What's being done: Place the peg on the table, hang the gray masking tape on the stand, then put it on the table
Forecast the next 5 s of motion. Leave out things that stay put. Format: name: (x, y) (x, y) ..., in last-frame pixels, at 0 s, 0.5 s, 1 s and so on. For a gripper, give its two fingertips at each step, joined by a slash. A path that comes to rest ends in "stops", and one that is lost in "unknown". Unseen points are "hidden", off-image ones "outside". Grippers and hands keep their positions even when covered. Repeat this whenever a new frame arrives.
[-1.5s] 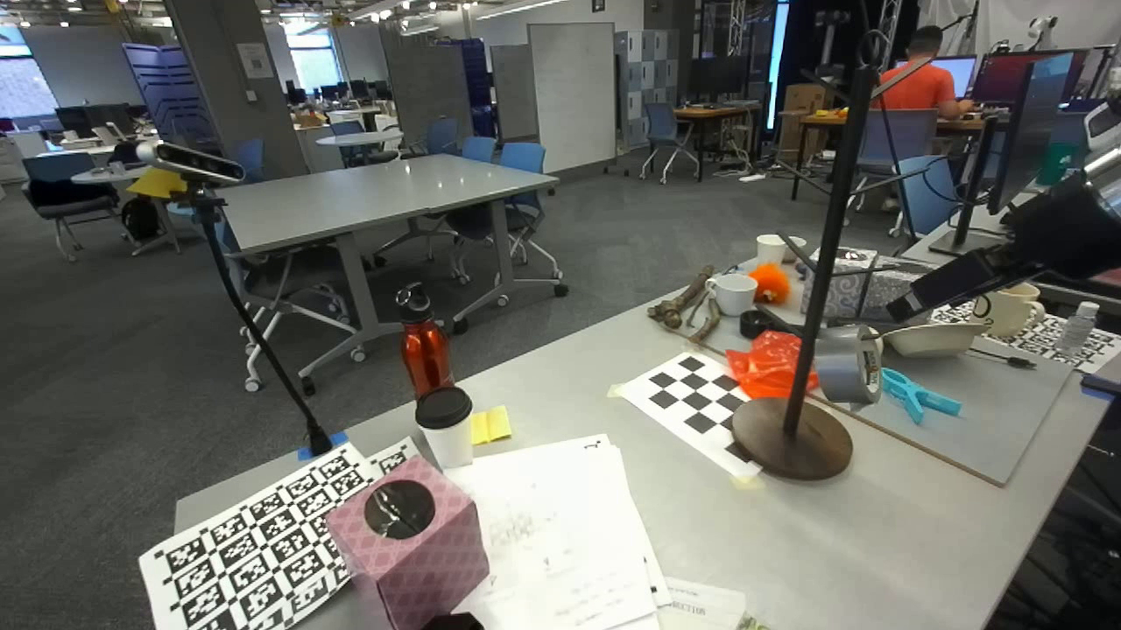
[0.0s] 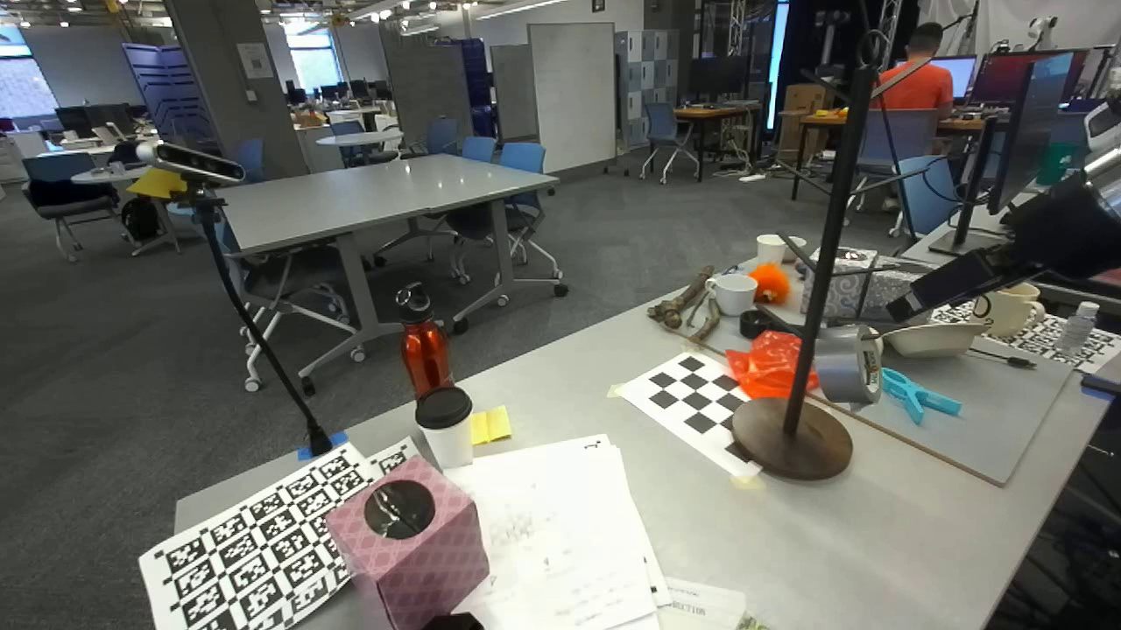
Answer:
gripper: (944, 300)/(894, 315) (944, 301)/(894, 316) (945, 312)/(895, 326) (935, 355)/(886, 373) (893, 379)/(846, 398) (880, 362)/(834, 378) (865, 369)/(820, 385) (849, 370)/(812, 383) (835, 378)/(823, 381) (834, 368)/(825, 372) (843, 365)/(833, 369)

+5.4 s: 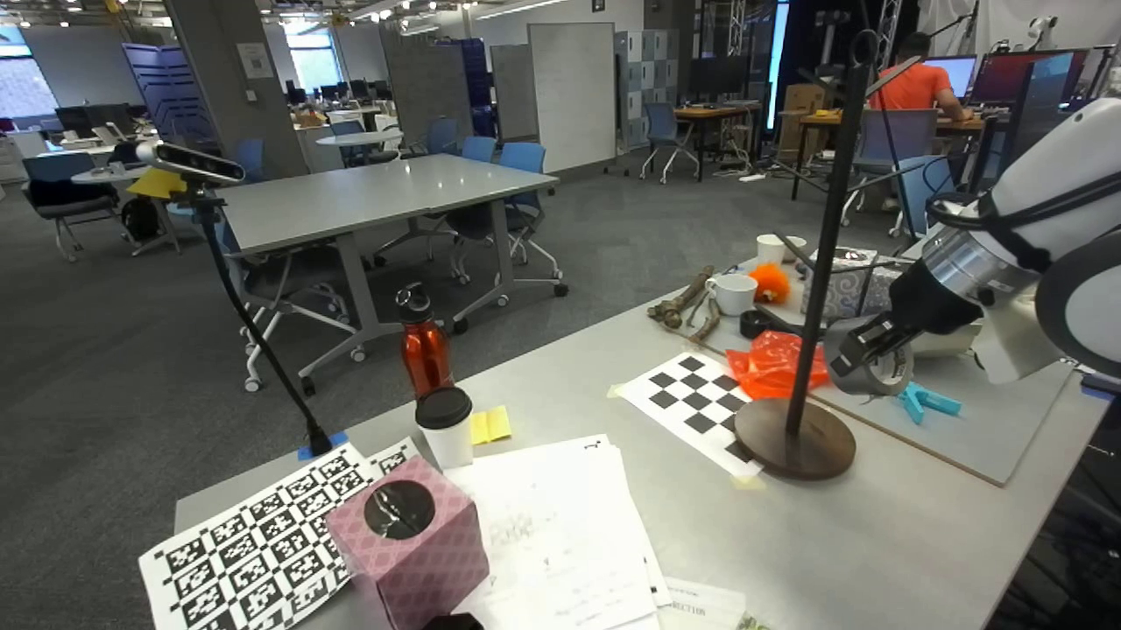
gray tape roll: (869, 355) (880, 357) (892, 344) (911, 336) (939, 354) (944, 370) (896, 395) (836, 424) (782, 446) (764, 462) (755, 503)
gripper: (847, 366)/(838, 371) (859, 370)/(850, 374) (871, 353)/(862, 358) (886, 346)/(877, 350) (918, 365)/(909, 370) (927, 387)/(919, 394) (903, 415)/(896, 423) (835, 459)/(833, 471) (788, 472)/(790, 486) (771, 479)/(773, 492) (759, 468)/(766, 504)

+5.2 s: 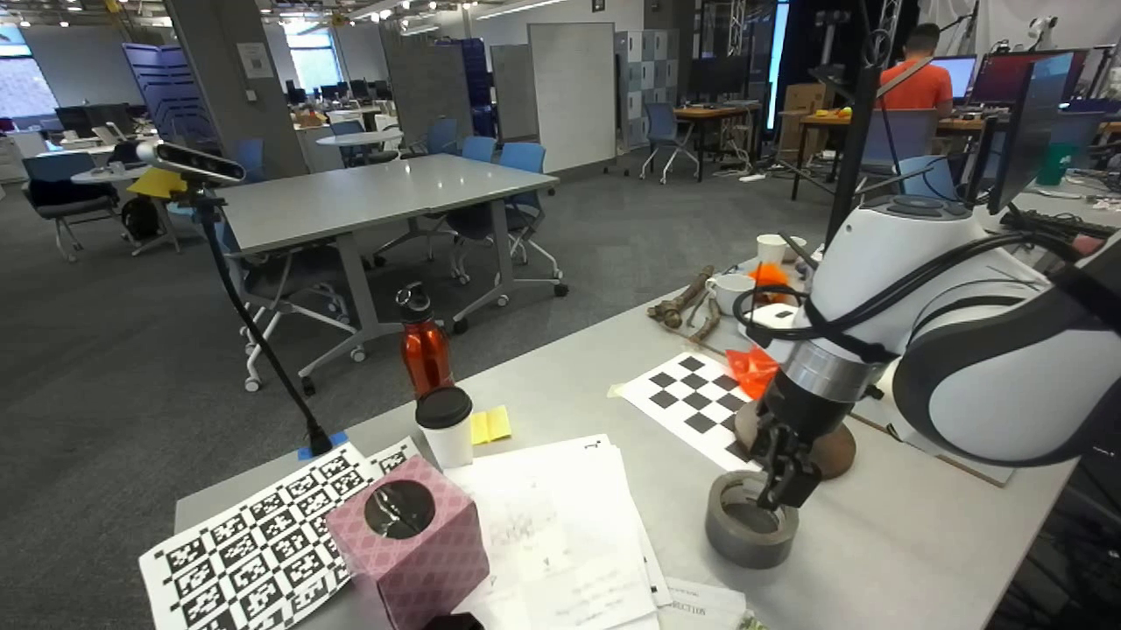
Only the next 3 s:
gripper: (756, 456)/(766, 505) (754, 424)/(757, 480) (758, 391)/(745, 441) (784, 373)/(765, 423) (802, 368)/(783, 419) stops

